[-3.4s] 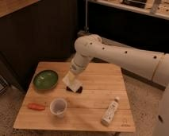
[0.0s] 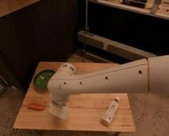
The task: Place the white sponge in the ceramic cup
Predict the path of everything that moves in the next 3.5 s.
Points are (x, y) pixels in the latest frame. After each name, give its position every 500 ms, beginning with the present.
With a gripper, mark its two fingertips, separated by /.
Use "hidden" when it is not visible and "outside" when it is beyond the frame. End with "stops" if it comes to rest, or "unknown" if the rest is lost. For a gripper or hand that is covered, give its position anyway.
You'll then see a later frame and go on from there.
white sponge: (60, 111) (60, 113) (55, 109) (54, 107) (55, 105) (55, 104) stops
robot's right gripper: (57, 106)/(58, 105) (58, 108)/(59, 106) (53, 104)/(54, 103) (52, 102)/(52, 101) (53, 100)/(54, 99) (55, 98)/(56, 97) (53, 99)/(56, 96) (50, 103)/(59, 92)

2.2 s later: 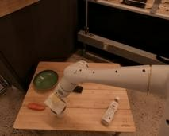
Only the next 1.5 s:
robot's right gripper: (54, 99)/(55, 98) (55, 98)/(56, 97) (52, 101)/(56, 95) (49, 105)/(60, 91)

